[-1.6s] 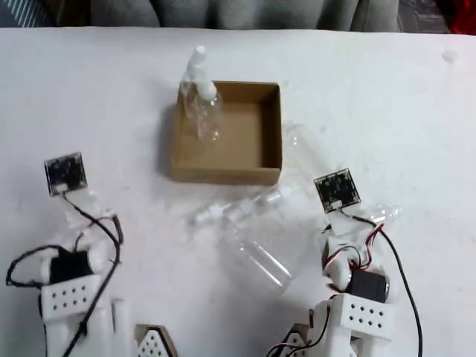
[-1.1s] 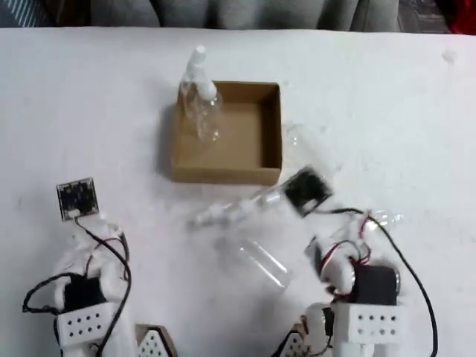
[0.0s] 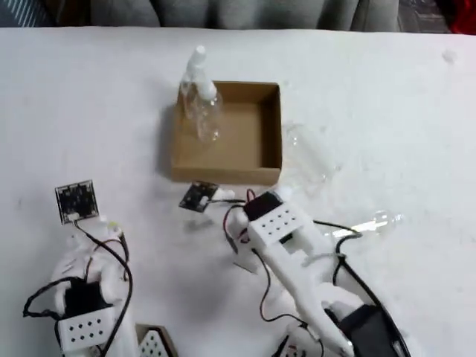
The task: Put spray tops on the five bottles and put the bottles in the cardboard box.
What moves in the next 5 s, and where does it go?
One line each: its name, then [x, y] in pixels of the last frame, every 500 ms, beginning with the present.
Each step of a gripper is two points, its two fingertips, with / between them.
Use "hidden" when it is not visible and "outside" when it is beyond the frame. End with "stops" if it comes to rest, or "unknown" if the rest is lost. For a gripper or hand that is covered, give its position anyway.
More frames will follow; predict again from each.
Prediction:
clear plastic bottle: [255, 260] [234, 244] [214, 228] [180, 225] [168, 229] stops
left gripper: [103, 232]/[109, 231] [103, 232]/[109, 231] [103, 232]/[109, 231] [103, 232]/[109, 231] [103, 232]/[109, 231] [105, 232]/[111, 230] [111, 225]/[122, 224] [120, 214]/[138, 215] [138, 203]/[199, 206] [147, 210]/[202, 215] [152, 212]/[199, 216]
right gripper: [227, 251]/[248, 227] [207, 234]/[228, 213] [187, 216]/[207, 198] [162, 211]/[188, 197] [207, 190]/[231, 181] [275, 202]/[299, 193] [304, 216]/[327, 208] [306, 226]/[328, 218] [306, 230]/[328, 222] stops

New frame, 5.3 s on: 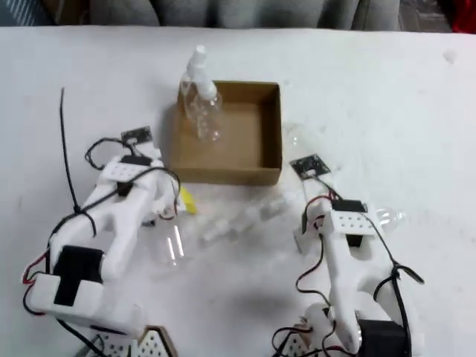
clear plastic bottle: [167, 230] [168, 228] [138, 224] [122, 220] [106, 217] [102, 215] [103, 212] [102, 208] [107, 195] [121, 187] [138, 179]
white spray top: [247, 216] [247, 216] [247, 216] [247, 216] [247, 216] hidden hidden [254, 271] stops
left gripper: [154, 210]/[196, 213] [157, 210]/[189, 214] [128, 204]/[160, 207] [110, 203]/[144, 202] [93, 202]/[129, 197] [89, 201]/[125, 195] [88, 198]/[125, 193] [86, 192]/[123, 187] [89, 176]/[127, 173] [106, 166]/[147, 165] [127, 158]/[170, 160]
right gripper: [306, 230]/[328, 222] [306, 230]/[328, 222] [307, 229]/[329, 221] [268, 241]/[278, 223] [228, 252]/[227, 225] [222, 242]/[216, 220] [217, 227]/[213, 213] [237, 165]/[246, 155] [286, 154]/[299, 145] [294, 142]/[311, 138] [290, 126]/[312, 128]

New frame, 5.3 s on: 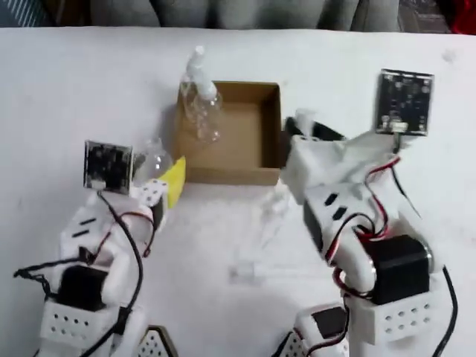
clear plastic bottle: [148, 175] [144, 187] [161, 193] [166, 194] stops
white spray top: [299, 140] [252, 142] [236, 126] [182, 95] [161, 77] [155, 77] [158, 99] [164, 128] [171, 147] [173, 155] [171, 158]
left gripper: [139, 153]/[184, 156] [132, 158]/[179, 162] [155, 164]/[201, 174] [158, 168]/[203, 178] stops
right gripper: [288, 117]/[312, 122] [236, 123]/[262, 121] [215, 108]/[243, 103] [157, 78]/[187, 69] [134, 60]/[164, 47] [128, 63]/[155, 50] [133, 87]/[157, 75] [142, 114]/[171, 103] [153, 131]/[192, 114] [178, 121]/[218, 103] [174, 119]/[189, 112]

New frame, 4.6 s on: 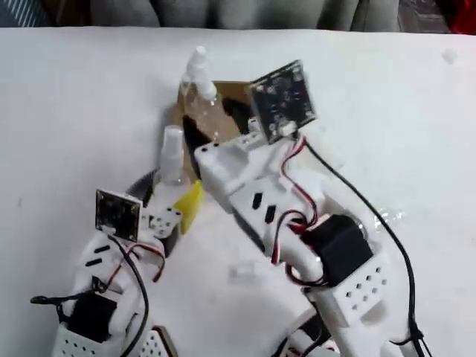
clear plastic bottle: [169, 196] [169, 196] [169, 196] [155, 185] [145, 175] [142, 174] [139, 177] [142, 172] [149, 159] [157, 147] [169, 126]
clear plastic bottle: [363, 226] [363, 226] [363, 226] [363, 226] [363, 226] [363, 226] [363, 226] [363, 226] [366, 226] [373, 227] [373, 227]
white spray top: [173, 155] [170, 158] [170, 159] [147, 148] [131, 134] [125, 132] [119, 139] [119, 139] [123, 135] [129, 135] [146, 101]
left gripper: [159, 168]/[202, 178] [159, 169]/[203, 178] [159, 170]/[203, 179] [140, 162]/[187, 161] [125, 154]/[173, 145] [121, 152]/[168, 143] [116, 156]/[165, 146] [117, 155]/[166, 142] [125, 142]/[172, 133] [138, 122]/[182, 124] [141, 105]/[193, 101]
right gripper: [185, 115]/[224, 97] [172, 120]/[181, 116] [172, 132]/[181, 127] [206, 177]/[213, 170] [181, 222]/[186, 214] [151, 225]/[156, 217] [164, 212]/[169, 204] [224, 214]/[229, 206] [301, 225]/[307, 219] [325, 238]/[331, 234] [324, 239]/[330, 234]

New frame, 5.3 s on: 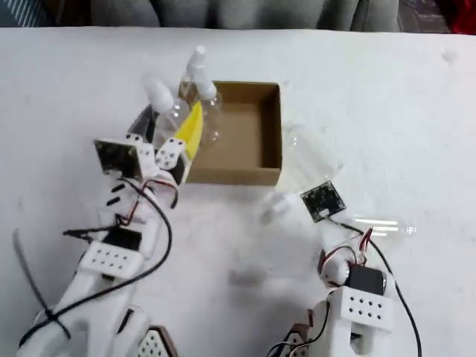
clear plastic bottle: [175, 123] [180, 124] [184, 127] [185, 133] [187, 139] stops
white spray top: [158, 94] [168, 94] [175, 97] [181, 103] [186, 109] [187, 111] stops
left gripper: [152, 103]/[199, 102] [160, 103]/[203, 101] [166, 105]/[206, 105] [169, 112]/[210, 113] [173, 118]/[214, 122] [174, 119]/[222, 126] [173, 116]/[222, 125] [167, 129]/[216, 139] [163, 164]/[211, 178] [155, 205]/[206, 214] [152, 227]/[202, 237]
right gripper: [324, 239]/[330, 234] [324, 239]/[330, 235] [324, 239]/[329, 235] [324, 239]/[329, 235] [324, 239]/[329, 235] [324, 239]/[329, 235] [324, 239]/[329, 235] [324, 239]/[329, 235] [324, 239]/[329, 235] [324, 239]/[330, 234] [347, 238]/[355, 234]

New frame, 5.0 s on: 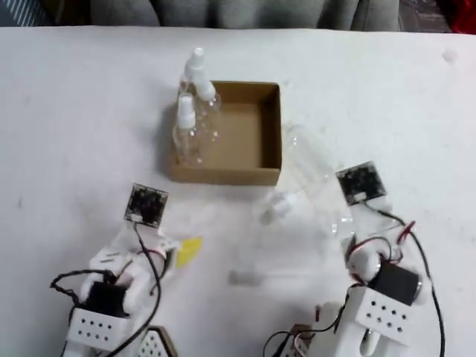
clear plastic bottle: [311, 154] [311, 154] [311, 154] [321, 152] [346, 146] [405, 144] [432, 189] [448, 222] [450, 235] [452, 245] [453, 251]
left gripper: [152, 227]/[202, 237] [151, 234]/[173, 240] [149, 239]/[156, 242] stops
right gripper: [347, 238]/[355, 234] [338, 185]/[357, 172] [318, 153]/[345, 135] [304, 152]/[333, 133] [329, 147]/[356, 131] [387, 144]/[413, 132] [414, 189]/[441, 178] [429, 221]/[459, 212] [429, 224]/[463, 214] [409, 204]/[441, 192] [388, 189]/[418, 176]

